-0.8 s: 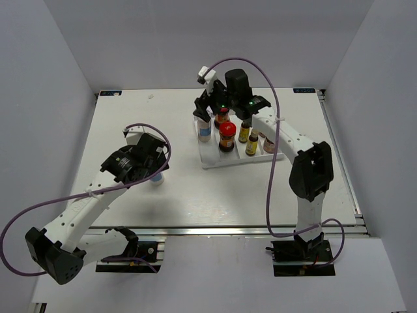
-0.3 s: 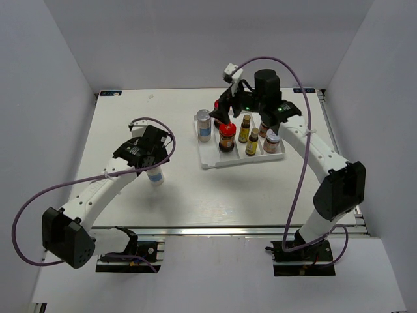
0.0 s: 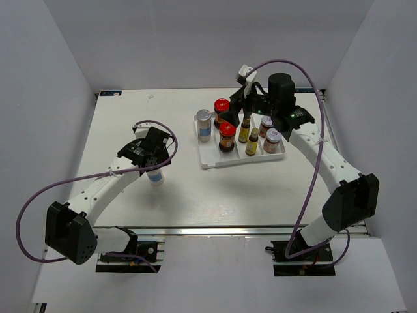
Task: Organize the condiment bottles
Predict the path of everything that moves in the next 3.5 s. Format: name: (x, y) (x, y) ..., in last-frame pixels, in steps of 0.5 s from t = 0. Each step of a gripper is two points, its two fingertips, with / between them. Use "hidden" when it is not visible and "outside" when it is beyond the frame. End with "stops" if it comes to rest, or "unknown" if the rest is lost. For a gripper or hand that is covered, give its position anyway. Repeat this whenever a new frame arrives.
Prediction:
white shaker with blue label: (154, 170) (154, 170) (175, 156) (199, 141) (206, 142) (207, 145) stops
robot's left gripper: (141, 167)/(161, 161) (145, 169)/(160, 165) (158, 160)/(174, 156) (190, 134)/(205, 133) (197, 134)/(212, 134) (196, 138)/(214, 139) (194, 133)/(216, 134) (175, 130)/(199, 129)
robot's right gripper: (218, 114)/(229, 98) (226, 119)/(237, 104) (232, 121)/(244, 106) (240, 120)/(254, 107) (246, 119)/(260, 106) (247, 119)/(260, 107) (247, 123)/(261, 110) (254, 116)/(271, 107)

